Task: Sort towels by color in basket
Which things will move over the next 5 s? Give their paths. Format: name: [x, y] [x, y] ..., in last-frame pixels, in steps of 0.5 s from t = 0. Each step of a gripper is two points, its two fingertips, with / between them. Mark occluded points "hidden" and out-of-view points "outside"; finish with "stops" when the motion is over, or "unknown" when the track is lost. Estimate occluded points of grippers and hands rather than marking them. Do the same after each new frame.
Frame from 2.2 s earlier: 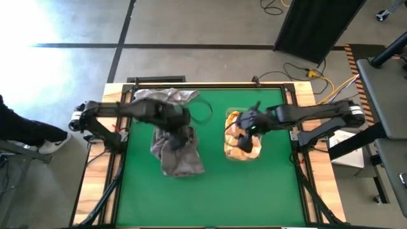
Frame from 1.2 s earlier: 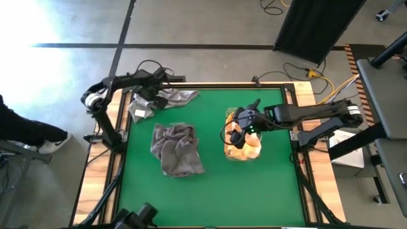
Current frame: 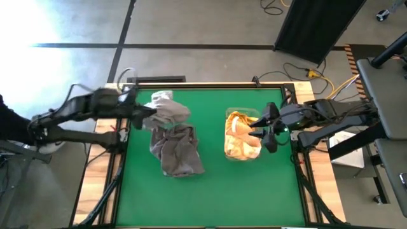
light gray towel: [165, 111] [181, 122] [187, 133] [182, 139] [177, 145] [176, 147] [179, 148] [183, 147] [182, 145] [177, 144] [175, 144]
left gripper: [156, 113]/[156, 110] [167, 120]/[167, 118] [174, 130]/[174, 128] [175, 138]/[175, 136] [174, 146]/[175, 143] [171, 149]/[172, 146] [165, 149]/[166, 146] [170, 149]/[173, 141] [172, 146]/[177, 137] [169, 146]/[171, 140] [169, 144]/[171, 138]
right gripper: [248, 134]/[249, 125] [246, 130]/[247, 123] [242, 128]/[243, 123] [226, 136]/[227, 132] [208, 146]/[209, 142] [205, 149]/[205, 146] [211, 149]/[212, 146] stops

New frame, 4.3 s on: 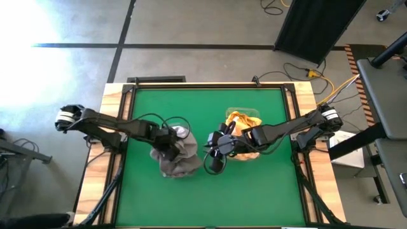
light gray towel: [178, 144] [176, 144] [173, 143] [170, 142] [166, 141] [175, 135] [182, 127] [189, 130] [192, 131] stops
dark gray towel: [176, 152] [174, 152] [173, 153] [171, 153] [170, 153] [176, 146] [185, 135] [189, 138] stops
orange towel: [243, 136] [243, 136] [243, 136] [243, 136] [243, 136] [243, 136] [242, 136] [238, 140] [236, 145] stops
clear plastic basket: [176, 151] [175, 151] [173, 152] [172, 152] [171, 152] [177, 146] [185, 135] [189, 138] stops
clear plastic basket: [242, 134] [242, 134] [242, 134] [242, 134] [242, 134] [242, 134] [242, 134] [238, 138] [234, 143] stops
left gripper: [169, 146]/[172, 141] [169, 144]/[171, 138] [168, 142]/[170, 136] [168, 141]/[169, 134] [163, 144]/[164, 141] [172, 139]/[172, 135] [182, 130]/[182, 127] [188, 131]/[188, 128] [189, 130]/[189, 124] [197, 132]/[197, 120] [198, 134]/[198, 120]
right gripper: [211, 151]/[211, 148] [211, 152]/[212, 148] [211, 152]/[212, 149] [212, 152]/[212, 149] [212, 152]/[212, 149] [214, 152]/[214, 149] [240, 143]/[240, 140] [228, 146]/[229, 143] [226, 147]/[226, 144] [231, 140]/[231, 136] [241, 141]/[241, 138]

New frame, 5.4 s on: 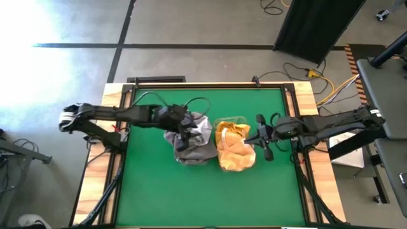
left gripper: [198, 135]/[198, 122] [174, 137]/[174, 127] [160, 137]/[161, 129] [158, 140]/[158, 131] [161, 141]/[161, 132] [163, 142]/[163, 134] stops
right gripper: [244, 143]/[244, 140] [245, 145]/[245, 142] [259, 142]/[259, 140] [265, 136]/[265, 134] [262, 135]/[262, 133] [258, 134]/[258, 132] stops

